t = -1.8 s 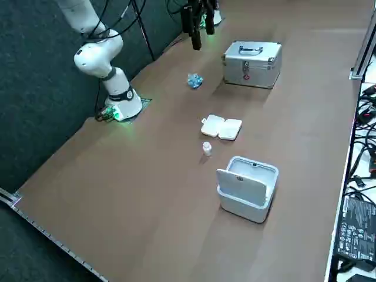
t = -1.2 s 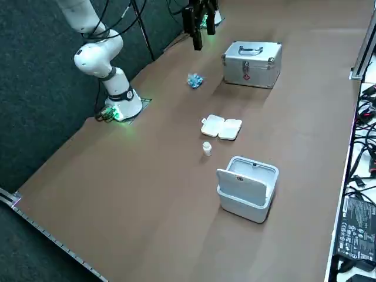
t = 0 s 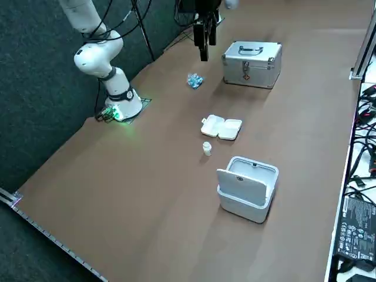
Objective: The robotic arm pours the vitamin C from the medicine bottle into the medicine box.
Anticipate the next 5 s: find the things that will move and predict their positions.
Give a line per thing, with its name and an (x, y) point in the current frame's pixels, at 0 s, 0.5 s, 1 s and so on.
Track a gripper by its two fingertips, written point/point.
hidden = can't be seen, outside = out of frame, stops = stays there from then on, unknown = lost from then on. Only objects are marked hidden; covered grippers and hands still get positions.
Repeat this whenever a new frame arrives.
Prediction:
black two-finger gripper: (204, 60)/(213, 45) (209, 68)/(214, 51) (214, 76)/(216, 58) (213, 92)/(211, 76) (212, 108)/(206, 94) (211, 116)/(201, 102) (211, 123)/(199, 110) (212, 132)/(199, 118) (213, 140)/(199, 126) (212, 145)/(198, 131) (212, 149)/(198, 136)

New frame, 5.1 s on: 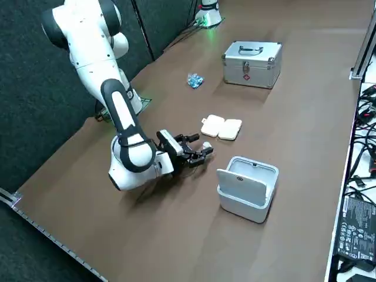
black two-finger gripper: (212, 150)/(198, 137) (213, 152)/(199, 139) (213, 154)/(200, 141) (214, 156)/(200, 143) (214, 154)/(201, 142) (215, 153)/(202, 142) (215, 153)/(203, 142) (216, 152)/(204, 142) stops

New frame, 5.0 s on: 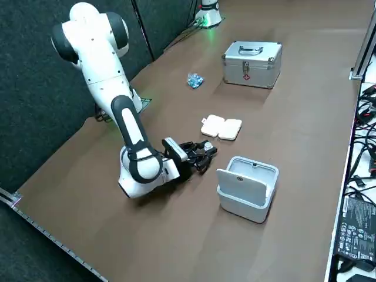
small white medicine bottle: (208, 149) (210, 147) (215, 143) (220, 137) (224, 132) (227, 126) (225, 124) (218, 127) (221, 128) stops
black two-finger gripper: (216, 150)/(207, 143) (218, 148)/(209, 141) (224, 143)/(213, 137) (229, 138)/(218, 132) (233, 132)/(222, 126) (237, 125)/(226, 120) (235, 124)/(224, 119) (228, 128)/(217, 123) (230, 129)/(218, 125) stops

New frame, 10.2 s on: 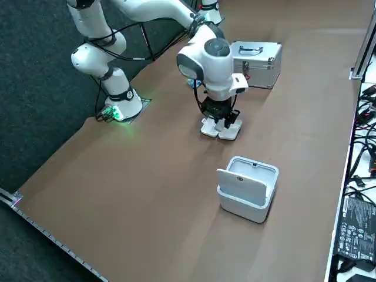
small white medicine bottle: (220, 124) (218, 122) (216, 120) (209, 127) (204, 136) (205, 141) (206, 143) (208, 143) (211, 144) stops
black two-finger gripper: (228, 126)/(217, 122) (226, 124)/(215, 119) (224, 121)/(213, 116) (218, 128)/(207, 122) (212, 137)/(202, 131) (213, 142)/(203, 134) (214, 144)/(205, 137) (216, 145)/(207, 137) (218, 146)/(209, 137) (221, 147)/(211, 136) (218, 145)/(207, 133)

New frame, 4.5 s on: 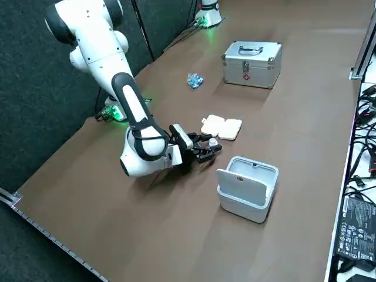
black two-finger gripper: (221, 147)/(211, 136) (218, 145)/(207, 133) (216, 143)/(203, 129) (213, 140)/(200, 125) (211, 127)/(202, 113) (215, 115)/(212, 98) (219, 103)/(220, 83) (216, 82)/(221, 64) (208, 57)/(216, 41) (202, 41)/(214, 26) (201, 39)/(213, 24)

